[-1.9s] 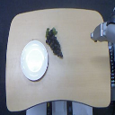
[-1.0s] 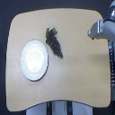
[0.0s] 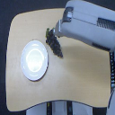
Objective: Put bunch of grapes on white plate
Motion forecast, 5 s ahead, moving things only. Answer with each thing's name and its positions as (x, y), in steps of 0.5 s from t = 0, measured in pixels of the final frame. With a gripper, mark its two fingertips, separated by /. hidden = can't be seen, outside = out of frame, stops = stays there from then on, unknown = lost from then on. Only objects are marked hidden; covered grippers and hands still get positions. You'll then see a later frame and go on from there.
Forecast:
bunch of dark grapes: (54, 42) (54, 42) (54, 42) (54, 42) (54, 42) (53, 43) (52, 44) (52, 42) (52, 40) (52, 37) (46, 40)
robot gripper: (59, 37)/(74, 38) (51, 41)/(65, 41) (46, 41)/(60, 41) (44, 40)/(58, 41) (45, 41)/(58, 41) (47, 40)/(57, 41) (49, 39)/(55, 40) (49, 37)/(55, 38) (49, 35)/(55, 36) (48, 32)/(54, 33) (42, 35)/(49, 35)

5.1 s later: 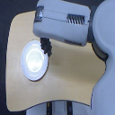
bunch of dark grapes: (45, 41) (38, 56) (34, 63) (32, 68) (32, 69) (33, 67) (33, 66) (33, 65) (34, 65) stops
robot gripper: (41, 36)/(47, 36) (34, 51)/(40, 51) (30, 59)/(37, 58) (28, 64)/(34, 63) (29, 64)/(35, 63) (29, 62)/(35, 61) (29, 61)/(36, 60) (27, 60)/(38, 59) (25, 57)/(39, 56) (23, 52)/(37, 52) (21, 44)/(37, 45)

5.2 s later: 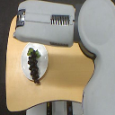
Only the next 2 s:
robot gripper: (21, 41)/(37, 42) (35, 34)/(52, 36) (59, 27)/(76, 29) (74, 24)/(91, 26) (86, 22)/(104, 23)

